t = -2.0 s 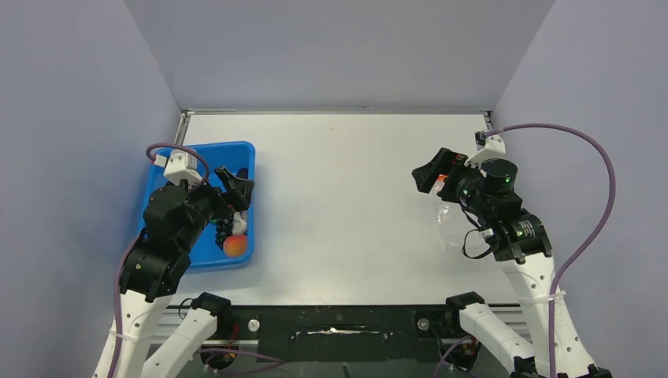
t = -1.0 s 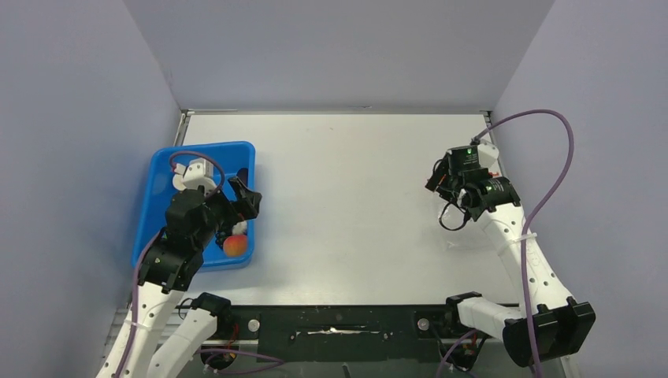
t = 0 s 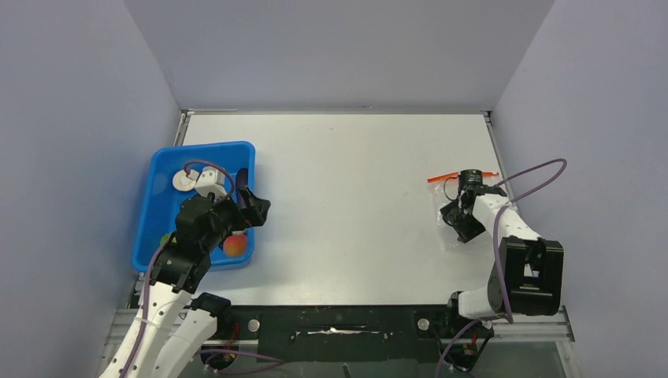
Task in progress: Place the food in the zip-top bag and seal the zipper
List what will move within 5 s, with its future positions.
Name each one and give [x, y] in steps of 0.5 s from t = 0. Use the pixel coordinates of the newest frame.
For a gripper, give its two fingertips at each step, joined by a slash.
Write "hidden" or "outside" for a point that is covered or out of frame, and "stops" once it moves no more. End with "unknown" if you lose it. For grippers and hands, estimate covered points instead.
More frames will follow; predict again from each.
clear zip-top bag with orange zipper: [467, 212] [467, 213] [460, 212] [422, 195] [405, 201] [401, 203] [401, 203] [401, 203] [401, 203] [394, 208] [367, 209]
robot's left gripper: [239, 204]/[269, 201] [239, 203]/[269, 201] [240, 203]/[269, 201] [247, 203]/[274, 203] [247, 202]/[275, 203] [247, 202]/[274, 204] [246, 201]/[273, 204] [246, 201]/[273, 204] [245, 201]/[273, 204] [252, 203]/[275, 203] [272, 193]/[288, 191]
robot's right gripper: [447, 222]/[459, 238] [447, 231]/[453, 238] [445, 229]/[446, 231] [410, 210]/[412, 210] [406, 221]/[416, 221] [383, 195]/[400, 199] [365, 186]/[383, 190] [361, 189]/[376, 191] [373, 192]/[375, 193] [363, 189]/[366, 189] [338, 195]/[341, 195]

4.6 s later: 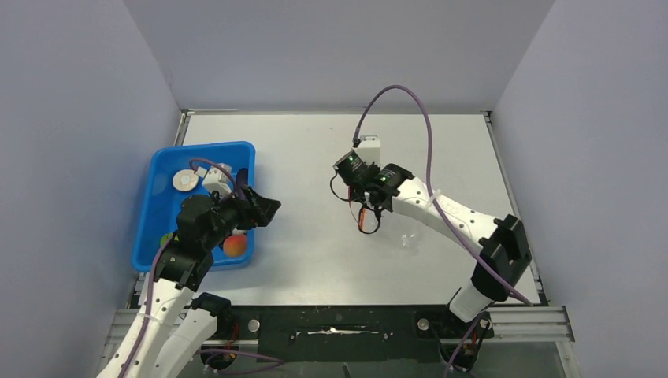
clear zip-top bag with orange zipper: [390, 210] [359, 209] [334, 209] [326, 211] [322, 212] [323, 208] [326, 203] [349, 201] [362, 201] stops
robot's left gripper: [258, 202]/[278, 201] [276, 194]/[291, 191] [289, 198]/[303, 194] [298, 199]/[299, 198] [298, 197]/[299, 197] [297, 197]/[298, 197] [288, 191]/[289, 191] [271, 189]/[291, 187] [227, 187]/[246, 179] [214, 209]/[226, 203] [227, 206]/[238, 201]
robot's right gripper: [360, 190]/[363, 190] [332, 197]/[334, 197] [313, 204]/[316, 203] [310, 205]/[313, 204] [307, 196]/[313, 195] [315, 195]/[318, 195] [359, 175]/[362, 175] [361, 184]/[363, 184] [368, 185]/[371, 184] stops

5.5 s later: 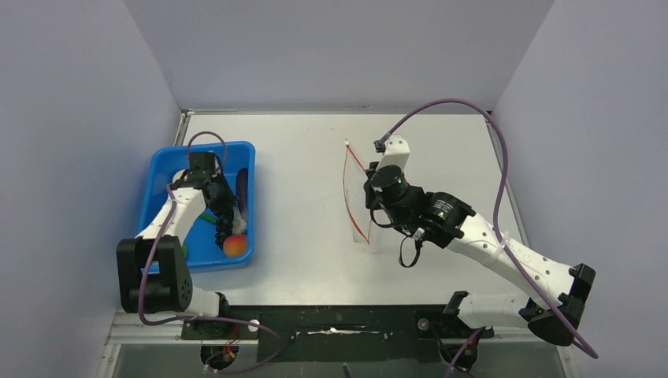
clear zip-top bag with orange zipper: [363, 203] [353, 205] [340, 208] [334, 213] [329, 217] [325, 221] [322, 221] [319, 218] [321, 218] [326, 217] [333, 213]
white mushroom with curved stem: [239, 220] [229, 211] [221, 198] [248, 190] [272, 189] [290, 196] [307, 209] [325, 225] [331, 230] [333, 229] [337, 226]
robot's left gripper: [232, 205]/[234, 204] [222, 191]/[223, 190] [214, 181]/[216, 180] [238, 174]/[240, 174] [259, 175]/[260, 174] [279, 180]/[279, 180] [282, 189]/[283, 188] [282, 193]/[287, 189] [263, 184]/[278, 180] [226, 194]/[245, 186] [212, 193]/[225, 183]
robot's right gripper: [366, 185]/[368, 185] [355, 190]/[357, 190] [341, 195]/[343, 195] [332, 197]/[334, 197] [314, 200]/[316, 200] [307, 206]/[309, 206] [306, 200]/[308, 200] [306, 199]/[308, 199] [319, 201]/[321, 201] [327, 203]/[330, 203] [334, 199]/[336, 199]

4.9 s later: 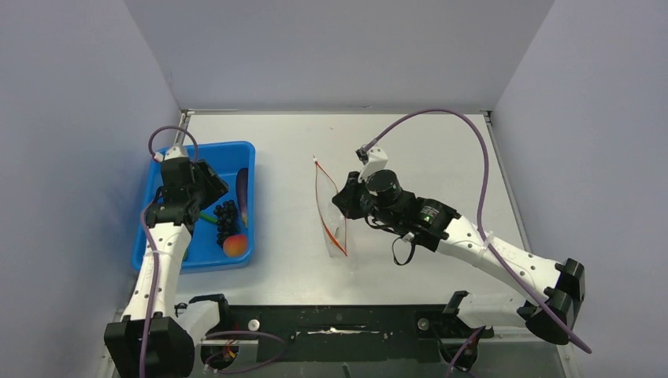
clear zip-top bag with orange zipper: [333, 213] [335, 213] [336, 214] [336, 214] [336, 214] [336, 214] [334, 215] [327, 218] [321, 219] stops
white mushroom with curved stem: [337, 227] [337, 226] [338, 227] [338, 228] [338, 228] [338, 228] [338, 231] [339, 240] [338, 246] stops
purple eggplant: [242, 195] [242, 195] [242, 195] [241, 195] [240, 194] [230, 183] [218, 173] [215, 160] [235, 156] [265, 162] [293, 170]
robot's left gripper: [211, 194]/[226, 184] [221, 193]/[236, 184] [229, 190]/[243, 181] [234, 194]/[247, 185] [234, 193]/[244, 186] [221, 178]/[232, 171] [207, 171]/[219, 163] [207, 157]/[219, 151] [229, 152]/[237, 149] [259, 157]/[266, 158] [292, 162]/[300, 165]
robot's right gripper: [334, 199]/[336, 199] [336, 199]/[338, 199] [336, 199]/[339, 199] [338, 198]/[340, 198] [338, 198]/[340, 198] [339, 199]/[341, 199] [339, 201]/[341, 201] [331, 203]/[333, 203] [321, 203]/[323, 203] [311, 203]/[313, 203] [308, 202]/[310, 202]

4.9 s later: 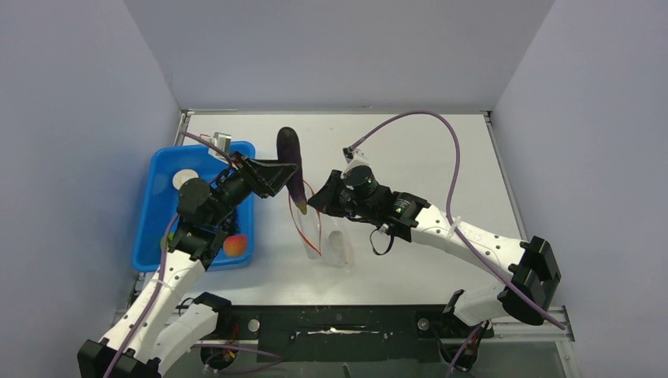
clear zip-top bag with orange zipper: [317, 219] [317, 219] [311, 222] [311, 218] [313, 215] [316, 213] [318, 213] [320, 212] [330, 211] [336, 209] [337, 209]
white mushroom with curved stem: [338, 246] [338, 246] [328, 256] [331, 250] [335, 241] [334, 239] [333, 239] [333, 239] [343, 238] [348, 235] [348, 235]
purple eggplant: [292, 168] [296, 177] [297, 186] [303, 216] [314, 227] [319, 229] [321, 227] [324, 225] [334, 224] [341, 222] [341, 223]
robot's left gripper: [288, 161]/[295, 164] [292, 169]/[301, 172] [293, 179]/[302, 182] [290, 180]/[301, 184] [282, 188]/[296, 189] [278, 192]/[293, 192] [290, 195]/[291, 195] [283, 189]/[297, 188] [239, 188]/[258, 181] [207, 200]/[225, 189] [215, 222]/[230, 212]
robot's right gripper: [309, 202]/[311, 202] [308, 200]/[310, 201] [310, 195]/[312, 196] [312, 194]/[313, 194] [314, 191]/[316, 191] [318, 190]/[320, 191] [323, 191]/[325, 191] [332, 191]/[334, 191] [338, 193]/[340, 193] [346, 191]/[348, 191] [348, 191]/[350, 191]

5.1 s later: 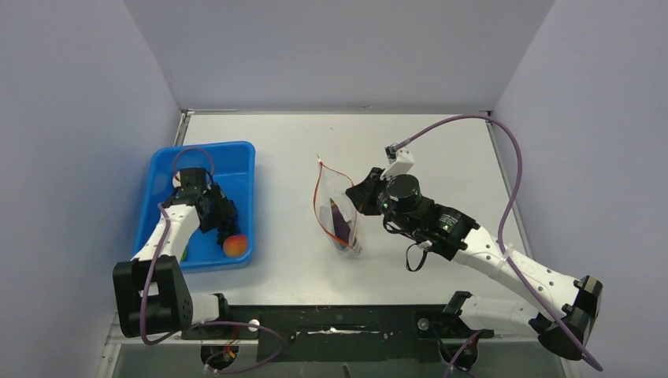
clear zip-top bag with orange zipper: [337, 209] [337, 209] [337, 209] [337, 210] [335, 211] [333, 213] [330, 211] [326, 209] [322, 207] [318, 208] [316, 209]
bunch of dark grapes: [227, 222] [229, 220] [229, 218] [227, 214] [227, 194] [234, 175] [262, 171] [288, 177] [298, 185] [303, 192] [304, 194]
robot's left gripper: [217, 224]/[232, 215] [224, 225]/[234, 220] [228, 217]/[230, 216] [224, 209]/[226, 208] [217, 184]/[218, 183] [227, 163]/[229, 163] [252, 160]/[253, 159] [280, 167]/[281, 167] [293, 177]/[294, 177] [299, 180]/[300, 179] [295, 187]/[302, 183]
robot's right gripper: [348, 191]/[350, 191] [348, 191]/[350, 191] [348, 191]/[350, 191] [347, 192]/[349, 192] [342, 194]/[344, 195] [333, 192]/[335, 192] [327, 188]/[329, 188] [325, 185]/[327, 185] [325, 183]/[327, 183] [319, 189]/[321, 189] [318, 188]/[320, 188]

